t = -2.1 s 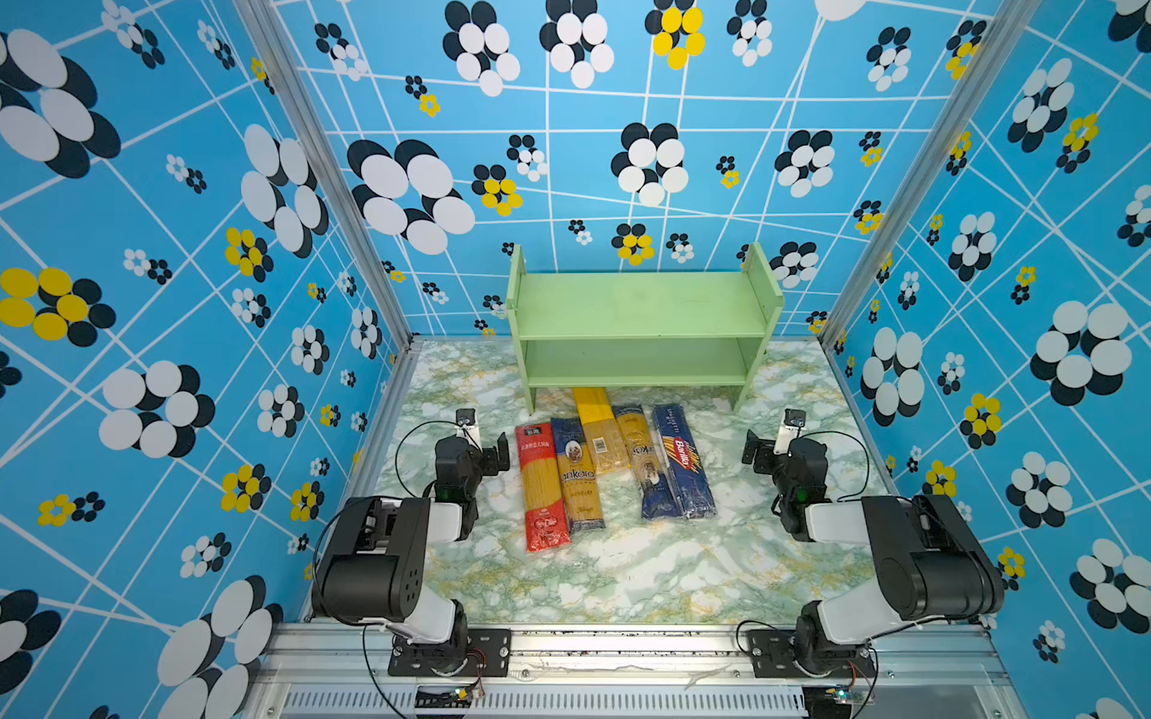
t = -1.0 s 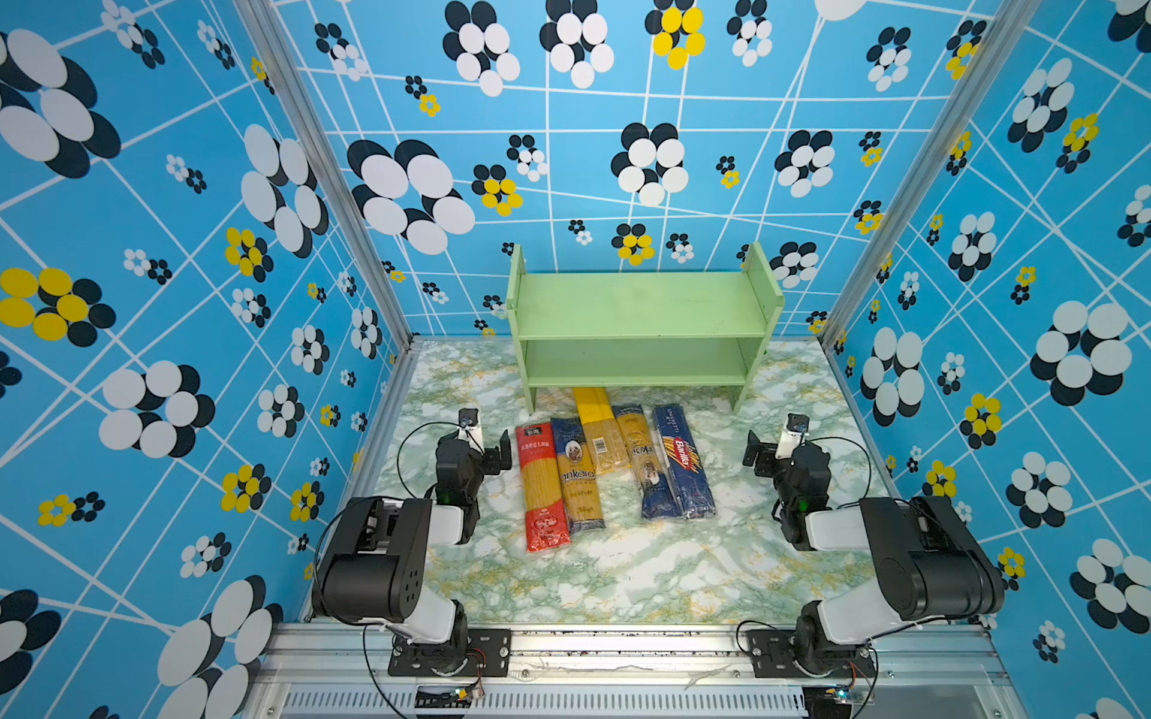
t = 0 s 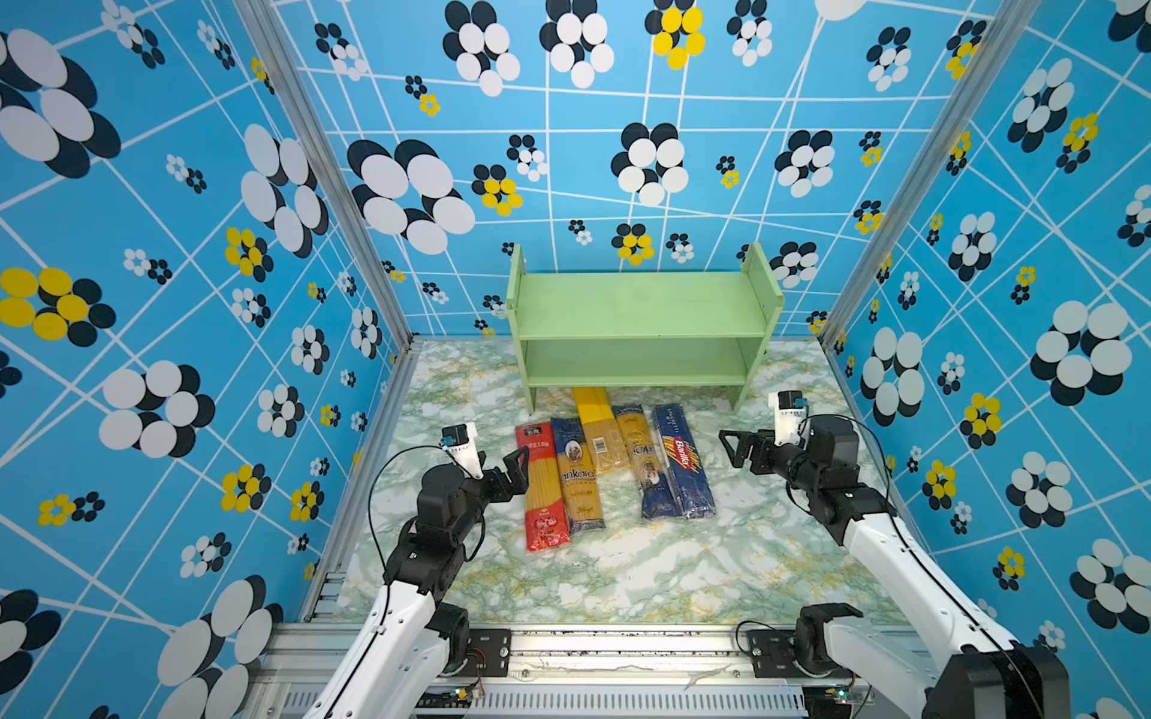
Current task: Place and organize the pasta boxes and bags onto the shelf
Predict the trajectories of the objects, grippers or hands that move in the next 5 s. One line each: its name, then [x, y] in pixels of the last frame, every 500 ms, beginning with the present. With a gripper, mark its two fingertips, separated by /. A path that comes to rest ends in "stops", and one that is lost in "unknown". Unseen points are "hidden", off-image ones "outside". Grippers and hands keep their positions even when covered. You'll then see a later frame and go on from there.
robot's left gripper: [486, 454]/[527, 449] [512, 504]/[552, 496] [520, 517]/[564, 512] [517, 520]/[562, 516] [524, 518]/[569, 516] [530, 517]/[559, 515] [535, 516]/[550, 515] stops
robot's right gripper: [721, 434]/[756, 433] [692, 461]/[726, 459] [680, 470]/[716, 467] stops

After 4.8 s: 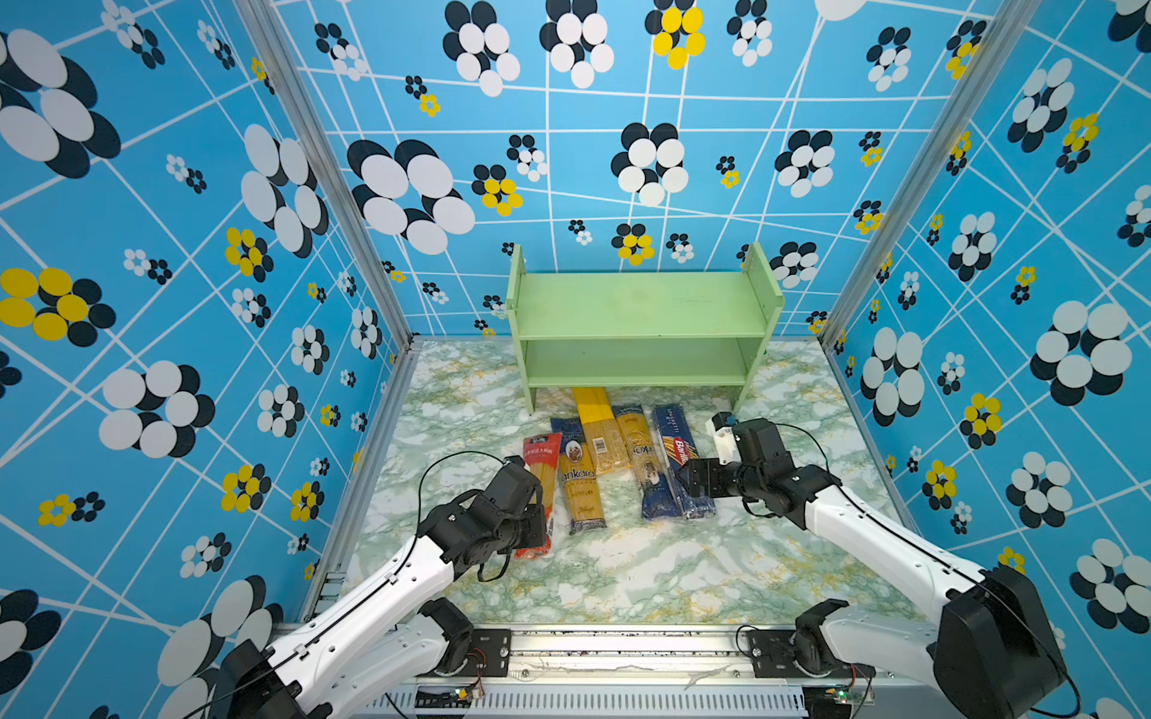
red spaghetti bag: [538, 494] [543, 484] [561, 464] [581, 414] [584, 344] [583, 299] [580, 283] [575, 282] [573, 287] [572, 291] [572, 297]
robot's left gripper: [531, 524]/[544, 523] [535, 516]/[548, 515] [550, 503]/[562, 503] [566, 449]/[577, 450] [571, 387]/[583, 386] [575, 327]/[588, 326] [572, 315]/[585, 315] stops

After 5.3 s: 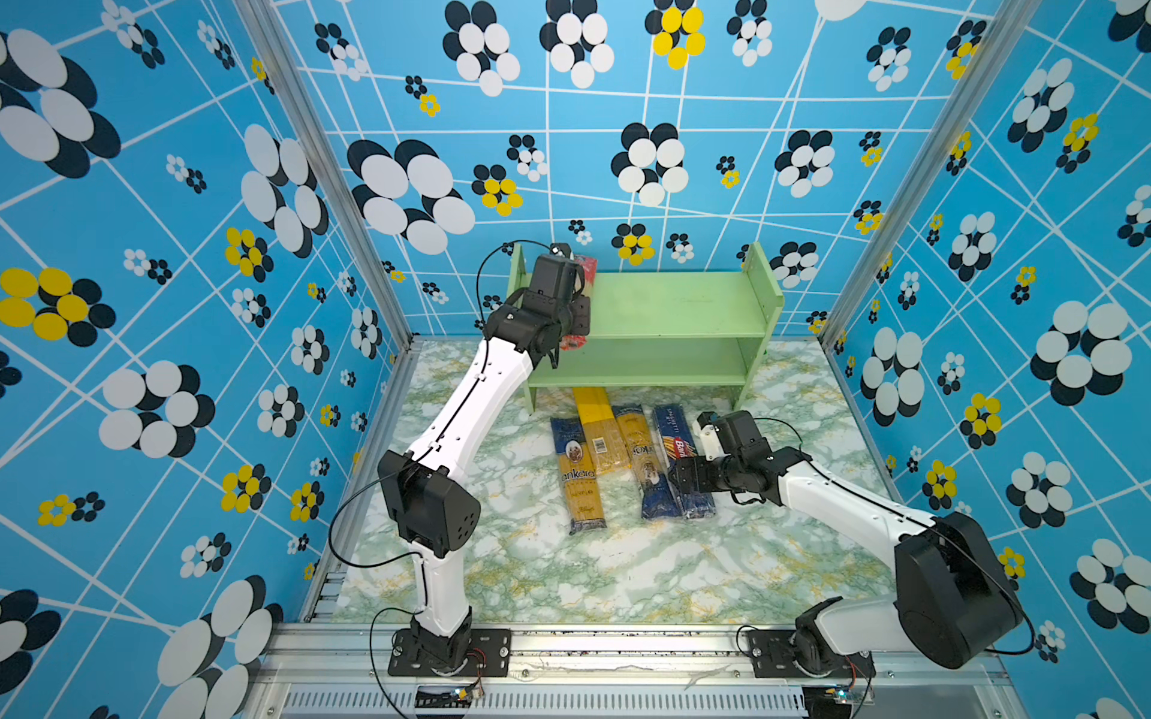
robot's left gripper: [564, 306]/[580, 307] [564, 298]/[583, 298] [554, 315]/[588, 318] [531, 406]/[568, 410] [513, 460]/[553, 461] [499, 475]/[542, 473] [499, 477]/[544, 475] [494, 482]/[540, 479] [494, 486]/[539, 482] stops
robot's right gripper: [670, 477]/[707, 474] [670, 477]/[707, 474] [670, 472]/[707, 469] [653, 472]/[688, 467] [608, 486]/[644, 475] [580, 500]/[617, 487] [570, 501]/[608, 488] [566, 503]/[603, 490] stops

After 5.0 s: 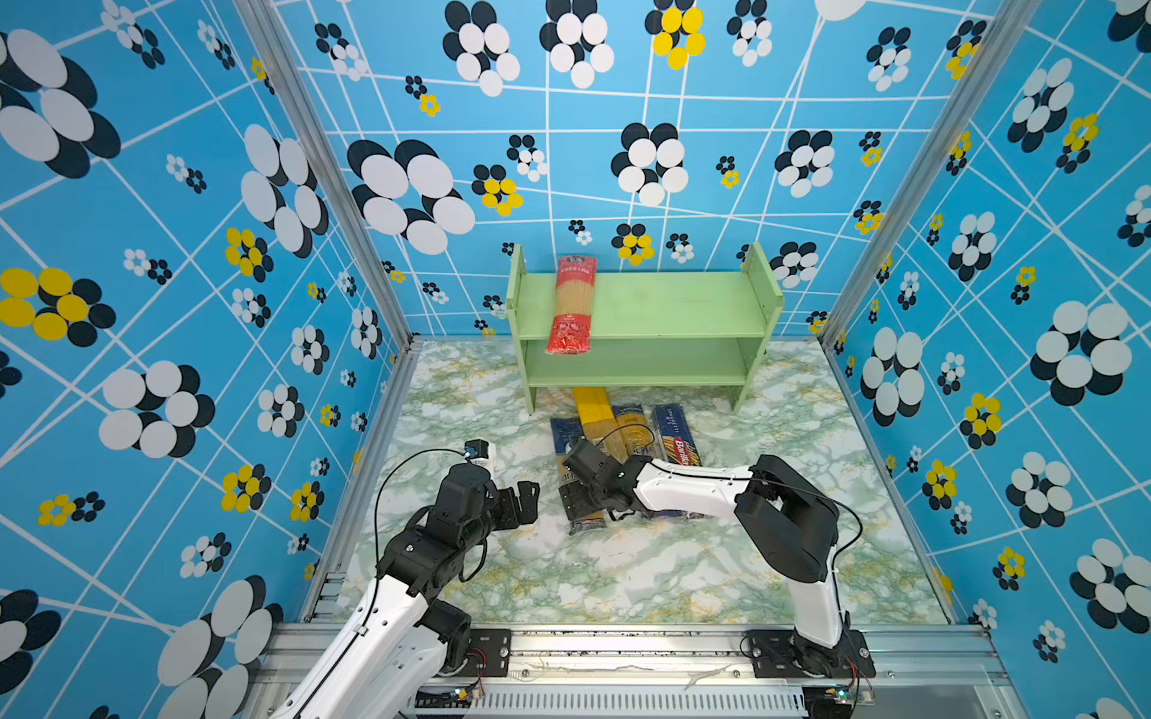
navy and yellow spaghetti bag: [577, 475] [575, 473] [572, 473] [570, 475] [569, 477] [569, 479] [569, 477] [571, 474] [574, 469] [588, 460] [608, 449]
robot's right gripper: [564, 503]/[596, 491] [566, 500]/[591, 490] [569, 496]/[586, 490] [570, 499]/[584, 493] [566, 501]/[579, 495] [570, 501]/[583, 494] [572, 502]/[584, 495] [573, 499]/[585, 491] [580, 486]/[592, 478] [591, 478]/[604, 471] [614, 468]/[627, 460]

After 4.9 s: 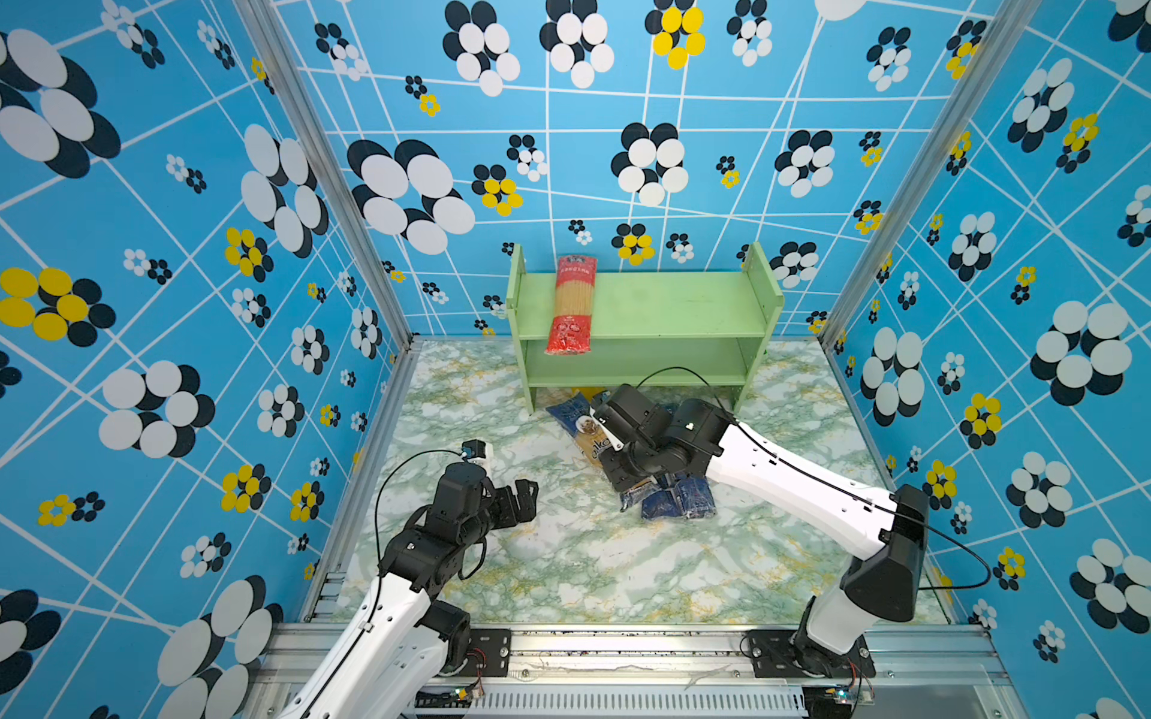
navy and yellow spaghetti bag: [602, 451] [630, 442] [658, 433] [665, 394] [661, 343] [660, 352] [669, 488] [674, 519] stops
robot's left gripper: [494, 494]/[537, 487] [500, 486]/[542, 479] [501, 484]/[543, 478] [501, 486]/[543, 480] [501, 486]/[543, 480] [500, 485]/[542, 479] [501, 492]/[542, 485] [522, 495]/[561, 493] [555, 505]/[596, 512] [594, 518]/[637, 534] [639, 532]/[687, 548]
robot's right gripper: [608, 469]/[621, 462] [643, 465]/[656, 458] [667, 456]/[682, 449] [682, 408]/[698, 404] [666, 350]/[682, 347] [661, 312]/[672, 311] [656, 308]/[664, 308] [665, 350]/[686, 349] [685, 407]/[713, 408] [702, 466]/[734, 469] [721, 481]/[755, 488]

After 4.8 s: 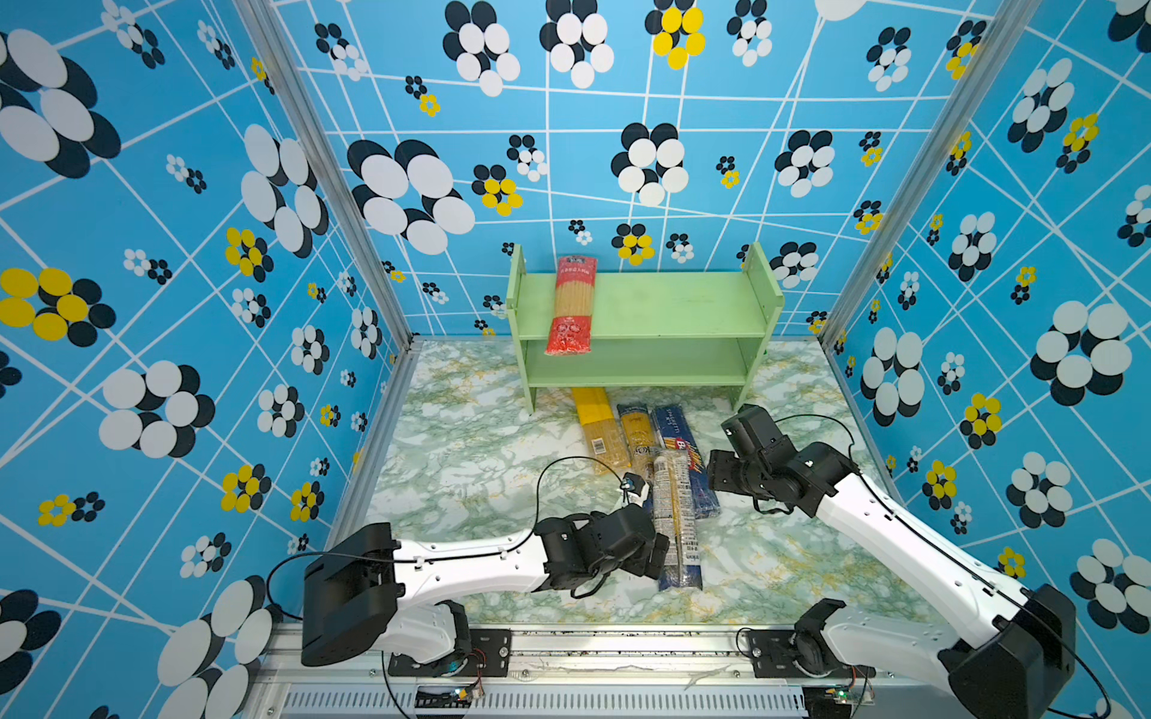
navy and yellow spaghetti bag: [674, 519] [674, 519] [674, 519] [676, 518] [671, 517] [665, 516] [660, 516] [663, 496] [665, 476] [666, 452] [657, 409]
robot's left gripper: [621, 528]/[668, 546] [656, 532]/[706, 544] [654, 544]/[704, 551] [652, 552]/[702, 558] [651, 555]/[698, 561] [652, 557]/[675, 559] [650, 556]/[666, 559] [646, 552]/[663, 556] [640, 531]/[657, 536] [639, 497]/[657, 505] [630, 454]/[647, 461]
robot's right gripper: [709, 470]/[742, 475] [730, 481]/[763, 492] [728, 484]/[760, 496] [730, 483]/[762, 496] [731, 485]/[763, 499] [731, 484]/[763, 498] [731, 484]/[763, 498] [731, 485]/[763, 499] [728, 482]/[761, 496] [722, 477]/[754, 489] [706, 471]/[736, 479]

